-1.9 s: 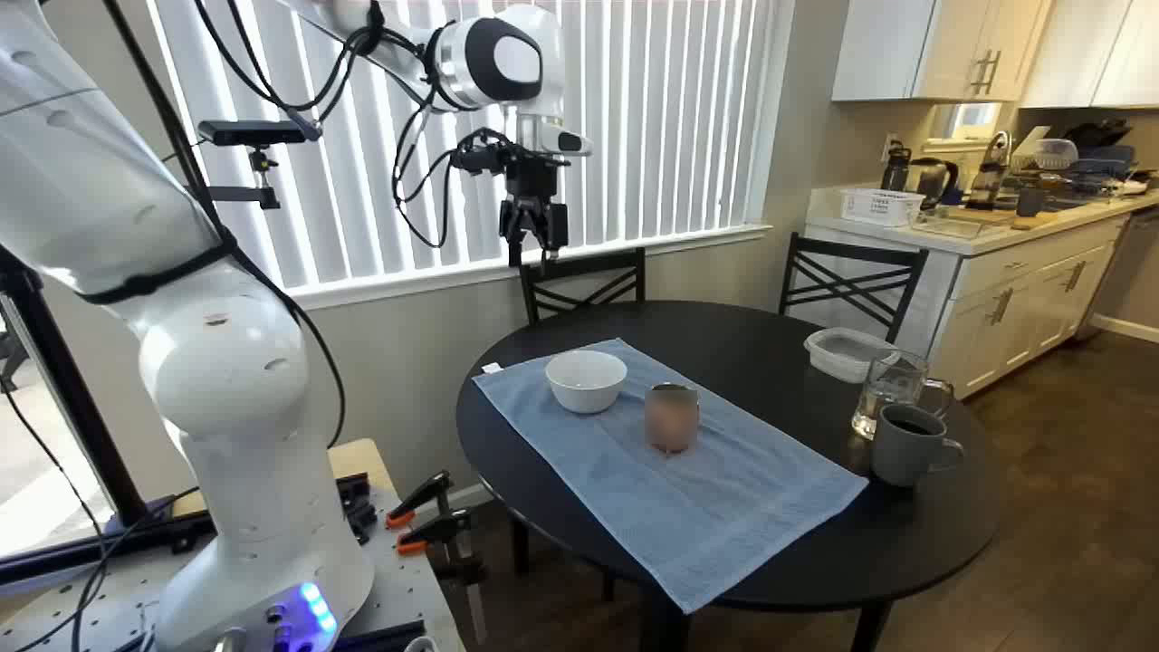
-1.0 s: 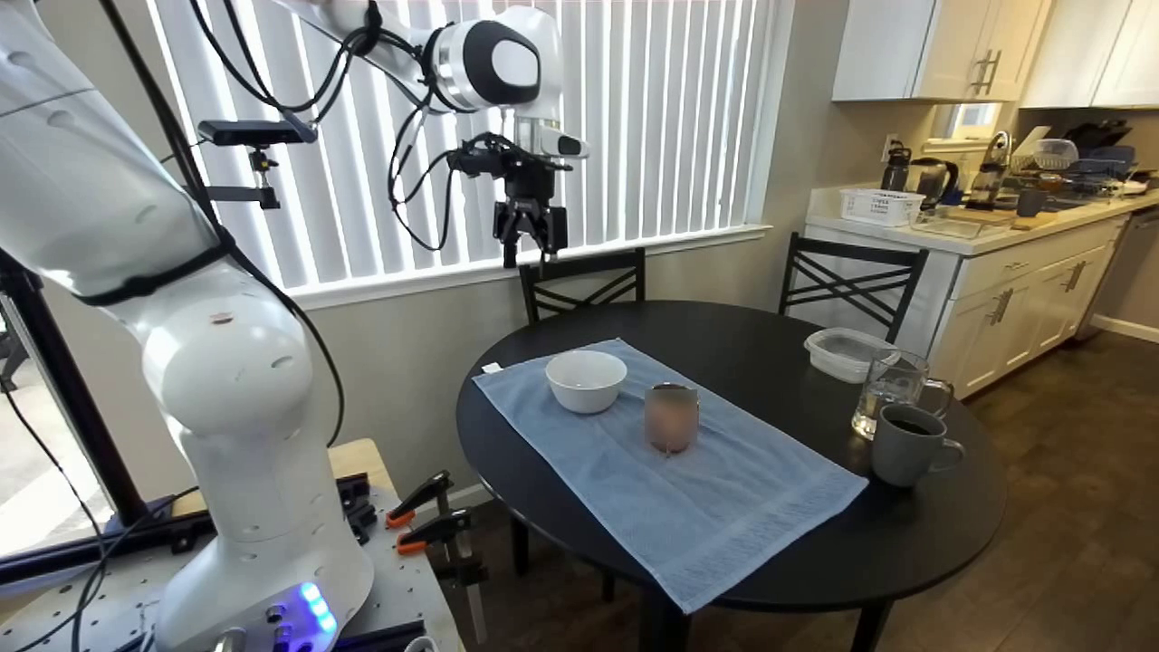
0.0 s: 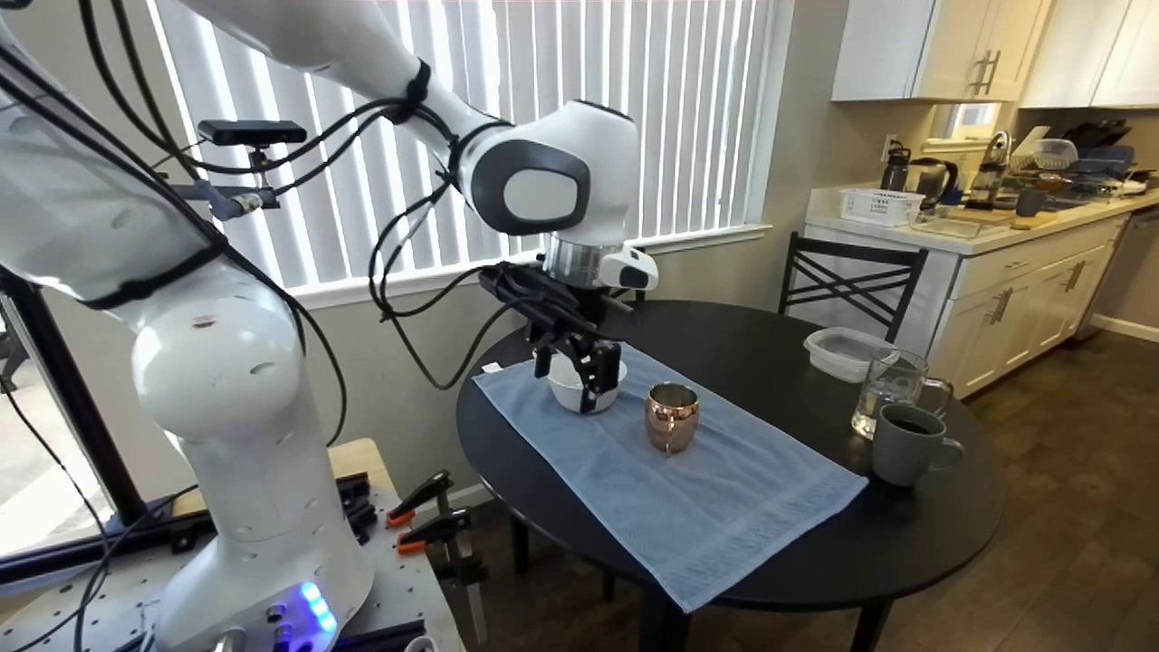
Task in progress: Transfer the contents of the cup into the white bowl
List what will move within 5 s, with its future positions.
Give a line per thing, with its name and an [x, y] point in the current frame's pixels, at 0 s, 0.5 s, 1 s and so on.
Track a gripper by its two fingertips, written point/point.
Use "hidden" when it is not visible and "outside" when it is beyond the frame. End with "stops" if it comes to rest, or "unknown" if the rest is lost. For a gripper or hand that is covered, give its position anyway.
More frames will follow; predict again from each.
gripper: [586, 411]/[545, 379] [607, 418]/[570, 381] [611, 420]/[568, 384] [654, 436]/[598, 414] [717, 446]/[656, 447] [717, 467]/[656, 466] [721, 450]/[663, 450] [677, 457]/[625, 453] [680, 491]/[627, 480] [707, 493]/[651, 478] [707, 493]/[650, 478]

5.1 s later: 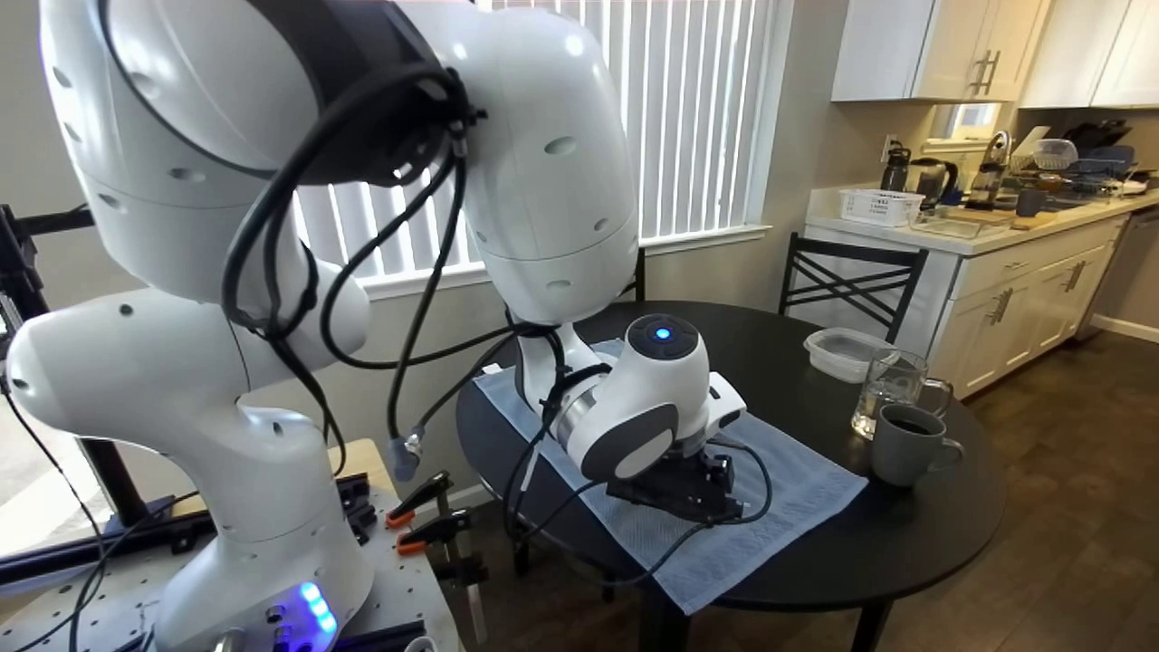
gripper: [708, 494]/[651, 479] [701, 471]/[647, 460] [707, 460]/[653, 447] [709, 448]/[654, 440] [698, 452]/[646, 448] [693, 454]/[659, 454] [699, 443]/[665, 444] [702, 441]/[659, 442] [687, 444]/[670, 445] stops

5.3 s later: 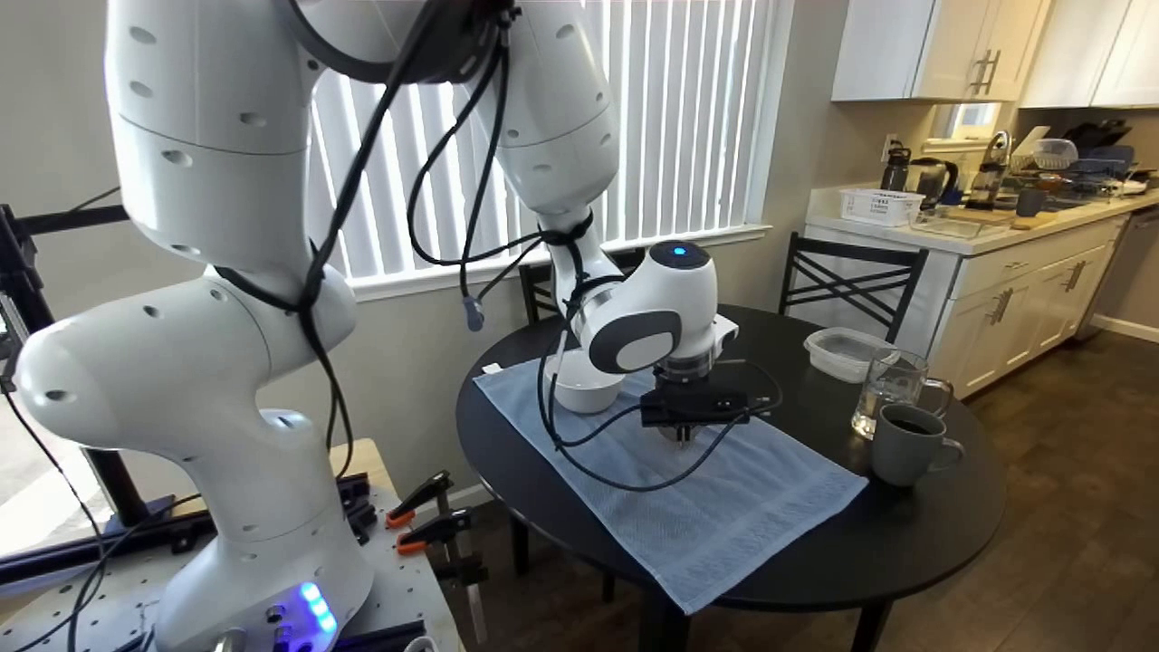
copper cup: [677, 409] [691, 389] [711, 350] [730, 316] [730, 316] [746, 308] [726, 273] [697, 241] [670, 251] [664, 250] [683, 216]
gripper: [685, 436]/[681, 436] [698, 420]/[693, 421] [715, 381]/[711, 383] [741, 329]/[737, 331] [738, 336]/[733, 339] [748, 335]/[743, 337] [782, 244]/[779, 248] [704, 256]/[701, 259] [683, 263]/[681, 266] [687, 256]/[686, 259] [704, 218]/[702, 222]

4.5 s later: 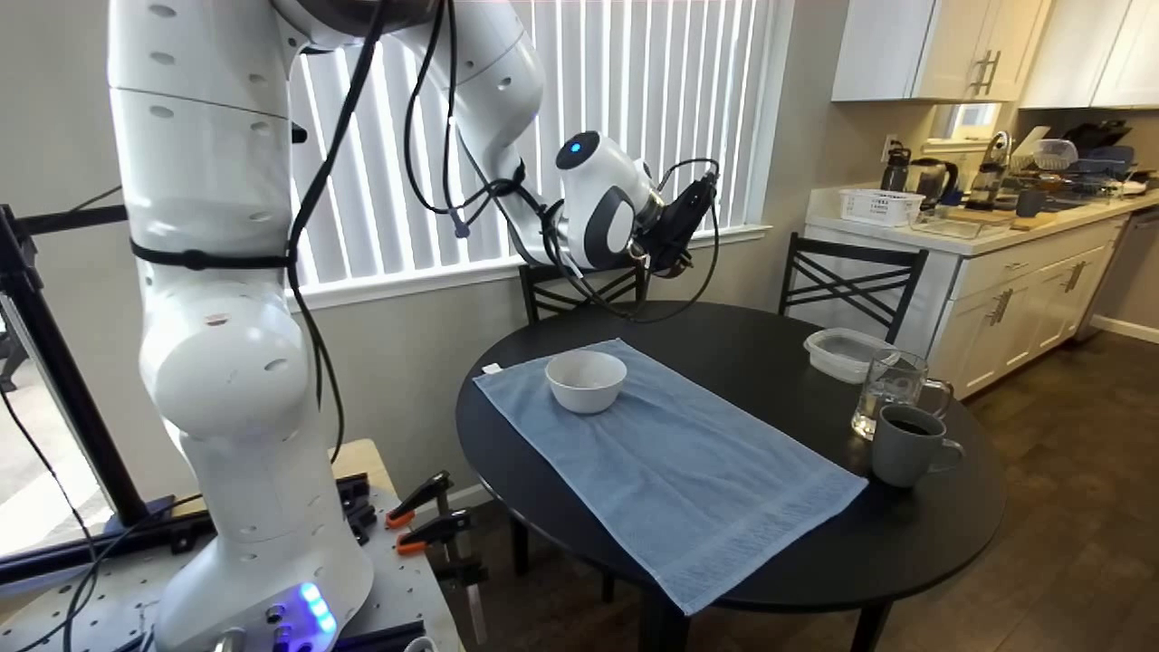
copper cup: [663, 252] [682, 219] [700, 185] [663, 209] [615, 254] [594, 276] [622, 295] [658, 274] [664, 219] [640, 209] [627, 225]
gripper: [686, 257]/[684, 260] [704, 221]/[703, 224] [721, 178]/[720, 182] [695, 200]/[694, 204] [643, 268]/[641, 271] [606, 279]/[604, 282] [650, 306]/[648, 309] [695, 265]/[695, 268] [689, 205]/[689, 208] [672, 168]/[672, 172] [643, 251]/[642, 255]

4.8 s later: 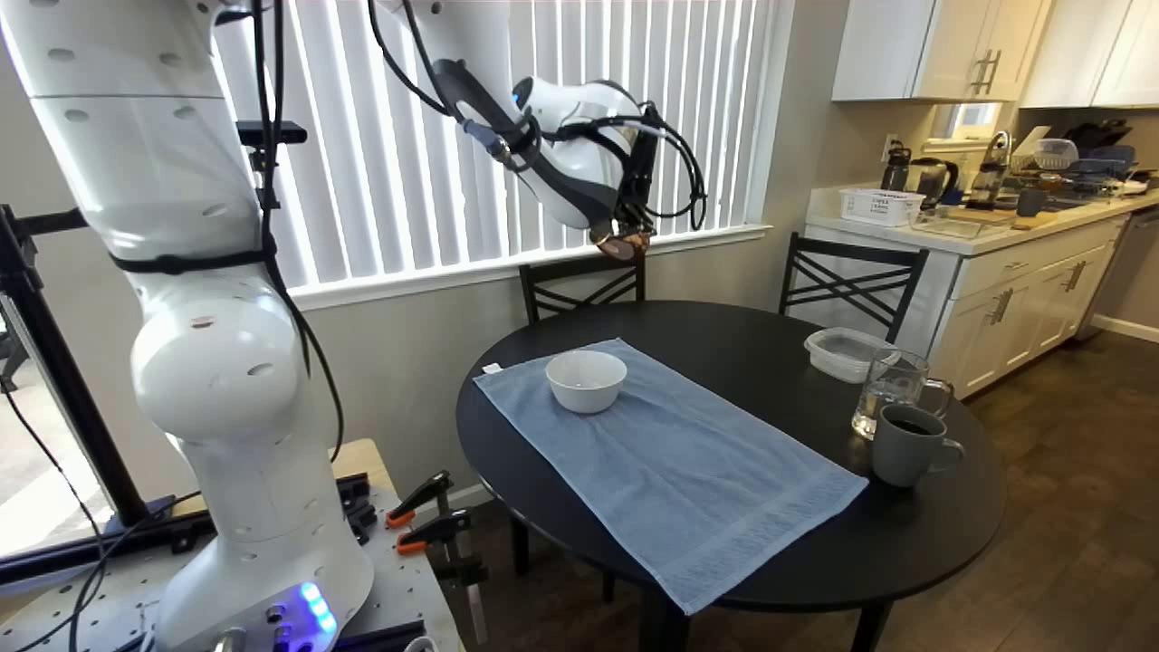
copper cup: [621, 235] [635, 208] [646, 186] [640, 197] [633, 203] [619, 191] [618, 235] [618, 243] [617, 247] [600, 257] [587, 267]
gripper: [649, 224]/[649, 227] [655, 241]/[654, 245] [671, 180]/[670, 183] [647, 254]/[646, 257] [663, 185]/[662, 189] [642, 175]/[642, 178] [639, 219]/[640, 223] [640, 230]/[640, 233] [643, 231]/[643, 235] [628, 236]/[629, 239] [602, 240]/[604, 243]

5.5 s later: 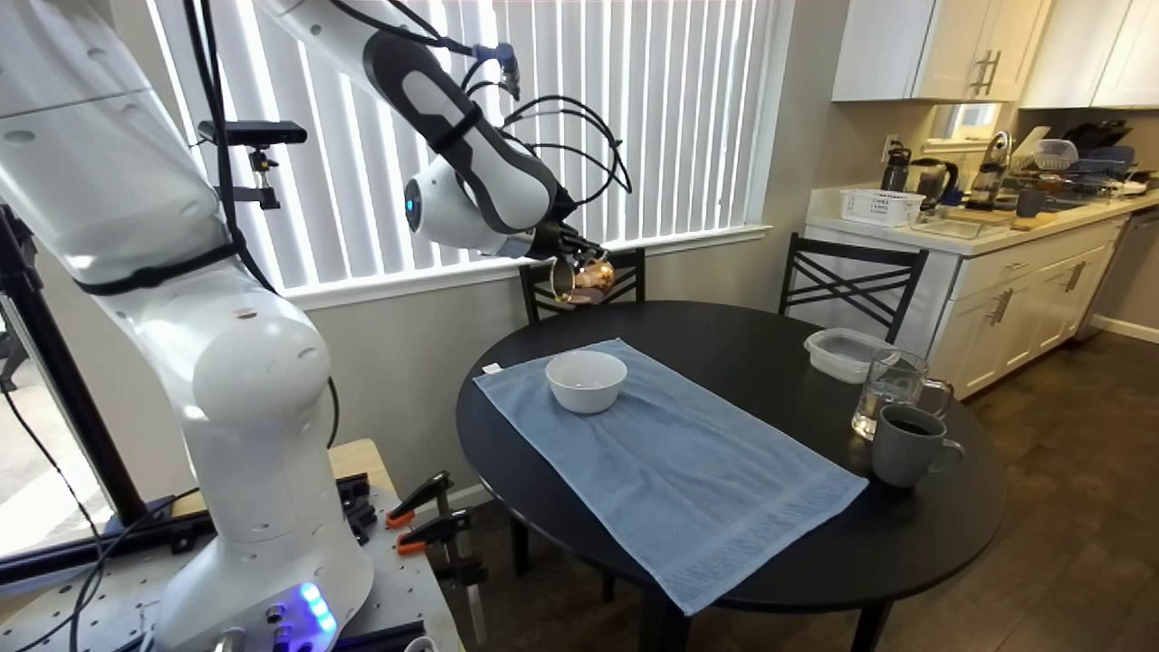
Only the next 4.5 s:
copper cup: [581, 279] [601, 295] [616, 301] [625, 302] [615, 299] [606, 296] [600, 289] [602, 284] [611, 276] [620, 269]
small yellowish food pieces: hidden hidden hidden hidden hidden [591, 316] [583, 310] [583, 308] [585, 344] [587, 380]
gripper: [598, 249]/[600, 252] [617, 265]/[619, 268] [629, 264]/[631, 266] [636, 267]/[638, 269] [626, 260]/[629, 262] [616, 265]/[618, 267] [604, 251]/[606, 252] [603, 249]/[606, 250] [610, 243]/[612, 244] [617, 231]/[619, 232]

